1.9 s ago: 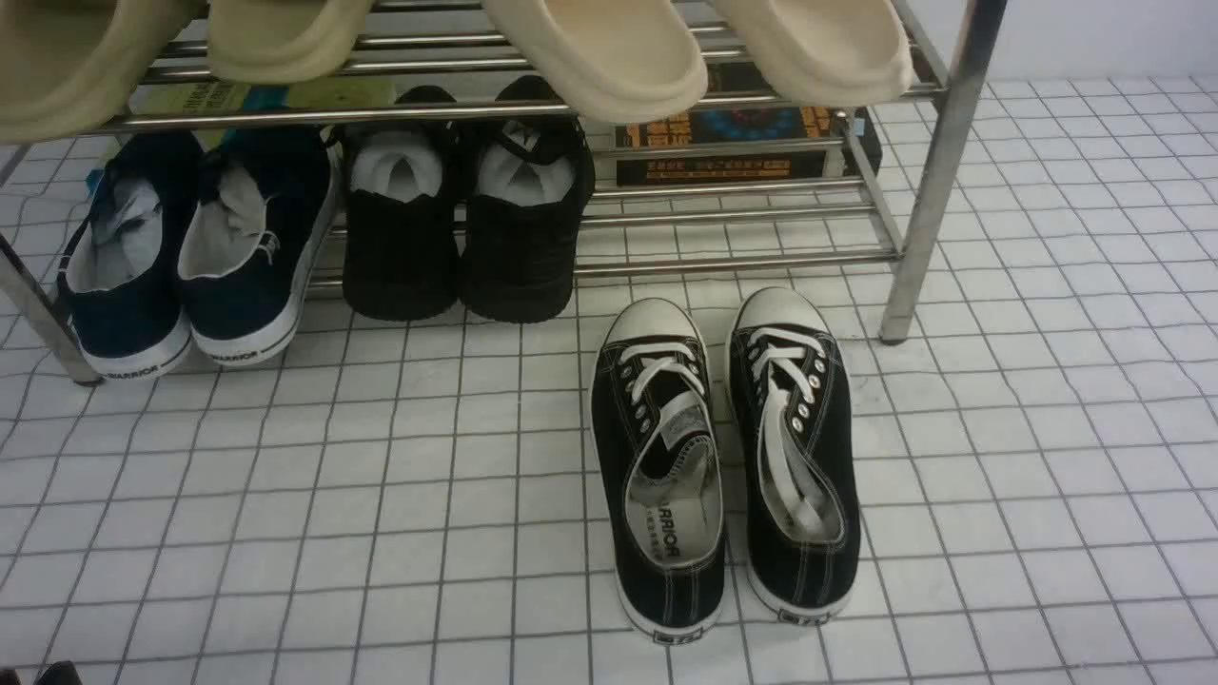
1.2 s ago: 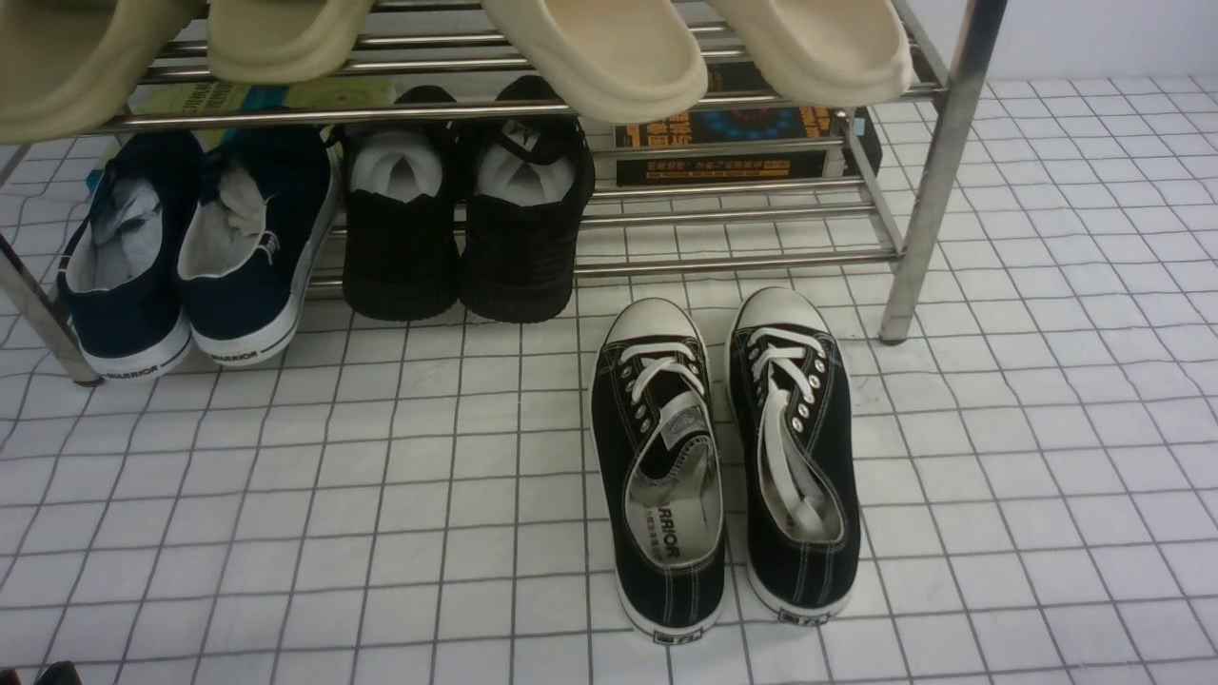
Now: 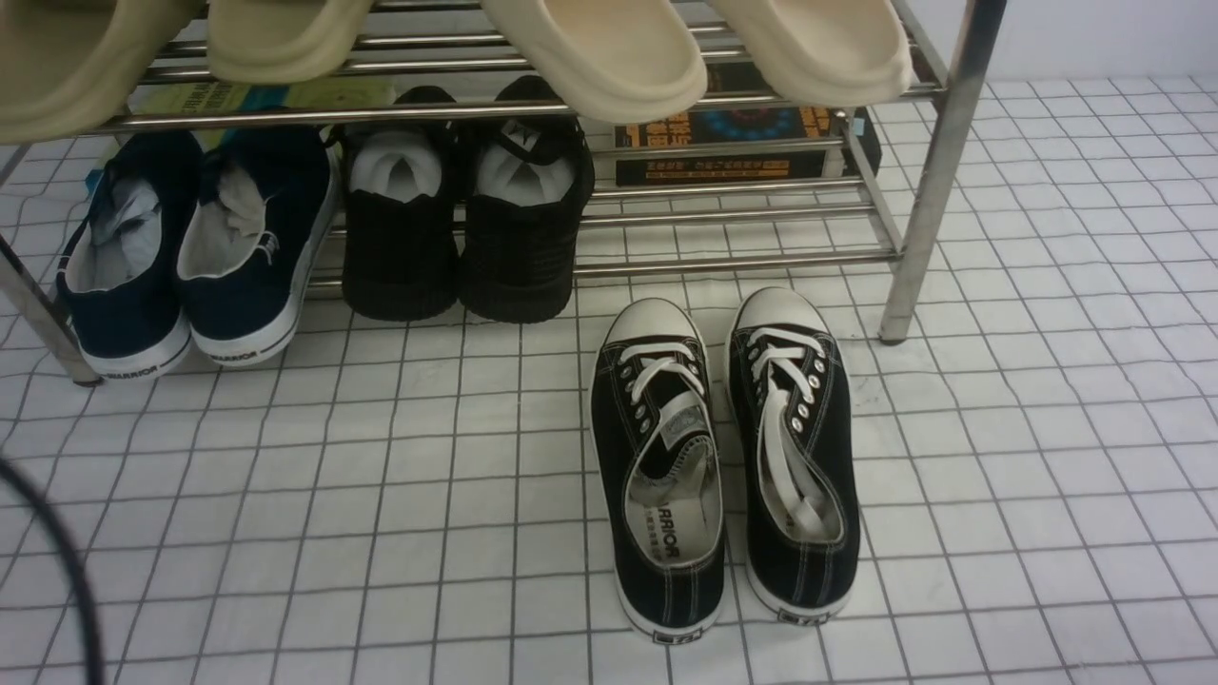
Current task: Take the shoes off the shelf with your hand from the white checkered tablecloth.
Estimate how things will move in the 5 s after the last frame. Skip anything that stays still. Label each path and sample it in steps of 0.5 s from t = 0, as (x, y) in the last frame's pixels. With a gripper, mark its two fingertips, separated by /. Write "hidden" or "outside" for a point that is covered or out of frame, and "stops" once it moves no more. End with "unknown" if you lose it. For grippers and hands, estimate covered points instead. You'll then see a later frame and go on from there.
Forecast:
navy slip-on shoe: (137, 244) (137, 244) (137, 244) (137, 244) (128, 246) (105, 254) (53, 301) (32, 457) (62, 501) (78, 527) (78, 527)
robot's left gripper: outside outside outside (32, 299)/(80, 247) (93, 333)/(111, 309) (85, 329)/(89, 324) outside outside outside outside (150, 313)/(155, 311)

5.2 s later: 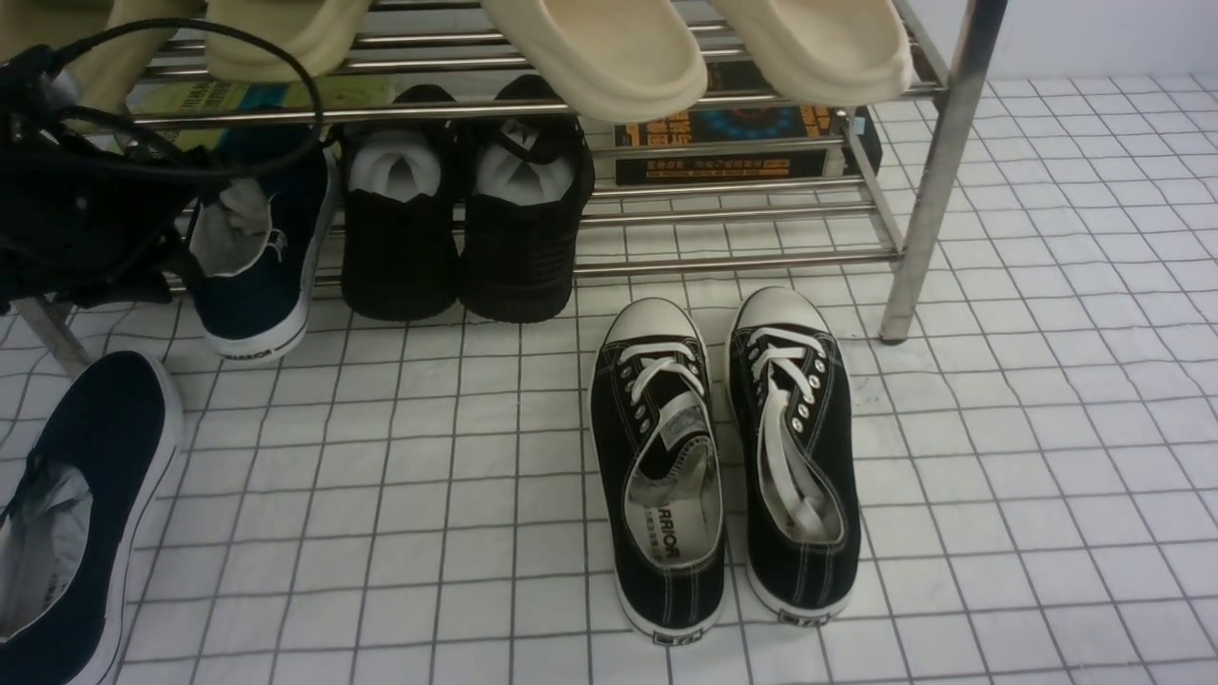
navy slip-on shoe: (263, 232) (263, 238) (241, 262) (194, 387) (191, 508) (205, 517) (213, 525) stops
robot's left gripper: (172, 287)/(199, 271) (198, 318)/(246, 286) (185, 339)/(190, 336) (84, 527)/(91, 524) (114, 617)/(120, 614) (127, 622)/(136, 617) (63, 565)/(123, 539) outside outside outside outside

